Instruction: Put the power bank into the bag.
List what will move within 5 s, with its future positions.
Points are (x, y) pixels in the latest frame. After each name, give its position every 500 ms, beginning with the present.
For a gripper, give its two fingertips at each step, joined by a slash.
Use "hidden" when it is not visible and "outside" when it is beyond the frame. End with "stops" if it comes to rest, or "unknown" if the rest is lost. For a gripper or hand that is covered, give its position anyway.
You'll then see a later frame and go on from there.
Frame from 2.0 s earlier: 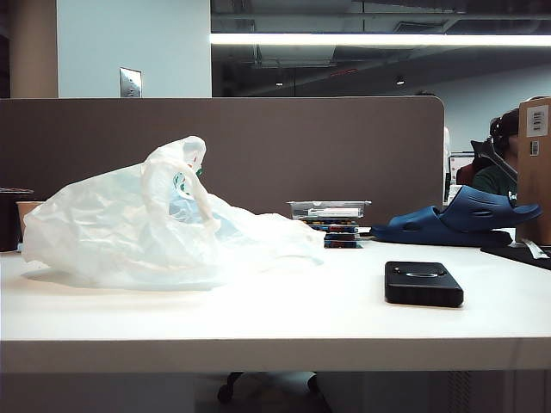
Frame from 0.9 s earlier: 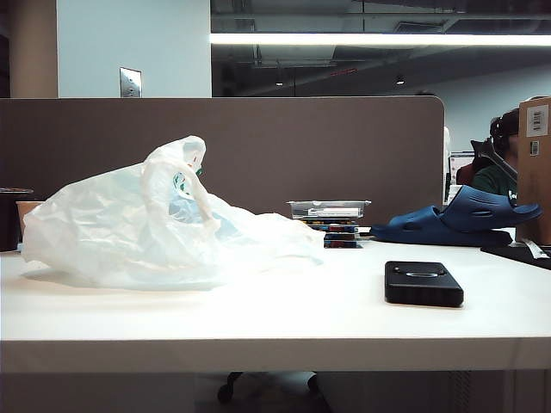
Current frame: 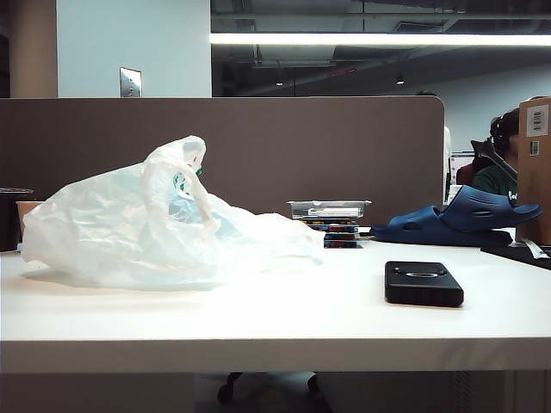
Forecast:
robot's left gripper: outside outside outside outside outside (28, 2)/(28, 1) (30, 10)/(31, 9) (31, 10)/(32, 9) (38, 9)/(38, 9) (64, 8)/(65, 8) (62, 31)/(63, 31)
robot's right gripper: outside outside outside outside (462, 46)/(462, 46) (476, 80)/(476, 80) (454, 66)/(454, 66) (423, 132)/(443, 135) (403, 150)/(483, 156) (382, 196)/(458, 198) (391, 209)/(469, 207)

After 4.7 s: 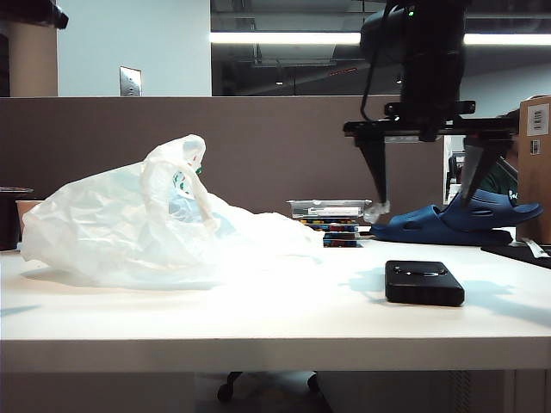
black power bank: (424, 283) (424, 283) (424, 283) (424, 283) (424, 283) (424, 283) (424, 283) (424, 283) (425, 283) (427, 283) (428, 264)
robot's left gripper: (64, 24)/(64, 24) (63, 31)/(63, 31) (63, 31)/(63, 31) (63, 31)/(63, 31) (63, 31)/(63, 31) (62, 31)/(63, 31) (62, 31)/(63, 31) (64, 26)/(64, 26) (64, 26)/(64, 26) (65, 18)/(66, 18) (70, 24)/(95, 19)
robot's right gripper: (386, 210)/(463, 210) (388, 213)/(466, 214) (394, 256)/(476, 260) (383, 249)/(461, 256) (383, 272)/(460, 279) (380, 274)/(457, 280) (379, 282)/(455, 289) (380, 284)/(457, 290) (389, 284)/(449, 289) (391, 285)/(450, 287) (395, 269)/(453, 268)

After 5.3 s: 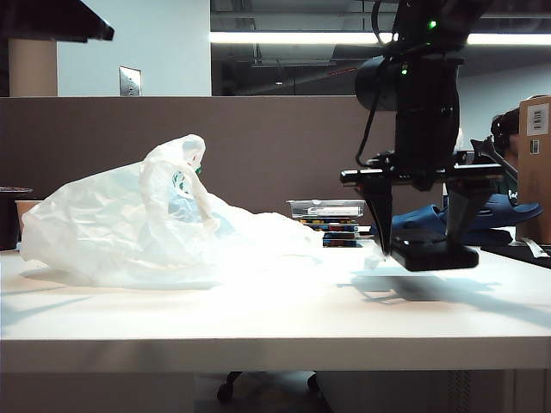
black power bank: (428, 250) (416, 221) (411, 218) (406, 218) (390, 218) (365, 213) (343, 207) (321, 211) (296, 203) (279, 189) (266, 184)
white plastic bag: (166, 224) (166, 224) (166, 224) (165, 225) (161, 228) (182, 225) (221, 219) (235, 215) (228, 208) (200, 202) (189, 207)
robot's left gripper: (87, 38)/(112, 37) (152, 81)/(179, 83) (171, 129)/(199, 139) (184, 140)/(202, 147) (188, 158)/(189, 159) (214, 148)/(214, 148) (234, 129)/(234, 129) (251, 108)/(251, 107) (253, 100)/(253, 100) (254, 93)/(254, 93) (254, 93)/(254, 93)
robot's right gripper: (390, 252)/(444, 250) (381, 224)/(432, 220) (377, 221)/(425, 218) (372, 221)/(420, 220) (358, 219)/(406, 222) (331, 211)/(377, 224) (309, 198)/(353, 220) (292, 214)/(336, 235) (268, 191)/(307, 215) (254, 174)/(290, 204) (236, 159)/(269, 193)

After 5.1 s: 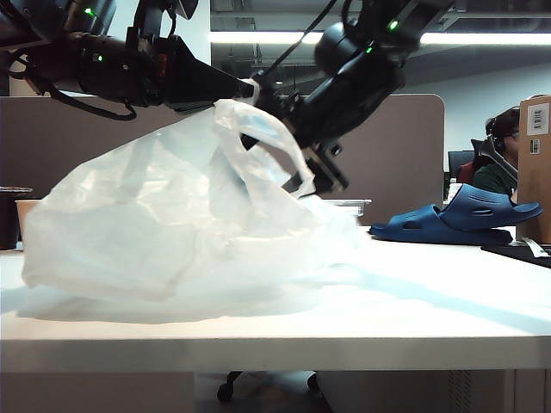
white plastic bag: (188, 207) (172, 213) (165, 218) (171, 227) (176, 230) (186, 232) (198, 226) (204, 224) stops
robot's left gripper: (254, 93)/(254, 93) (255, 95)/(255, 95) (249, 121)/(249, 121) (233, 153)/(238, 152) (225, 166)/(230, 165) (216, 174)/(230, 172) (209, 143)/(224, 141) (180, 95)/(199, 97) (129, 56)/(132, 57) outside outside
robot's right gripper: (227, 166)/(260, 201) (214, 207)/(249, 241) (219, 238)/(255, 268) (236, 251)/(276, 275) (238, 253)/(285, 279) (249, 240)/(307, 268) (298, 229)/(359, 248) (341, 201)/(402, 214) (442, 126)/(443, 126) (526, 43)/(526, 43) outside

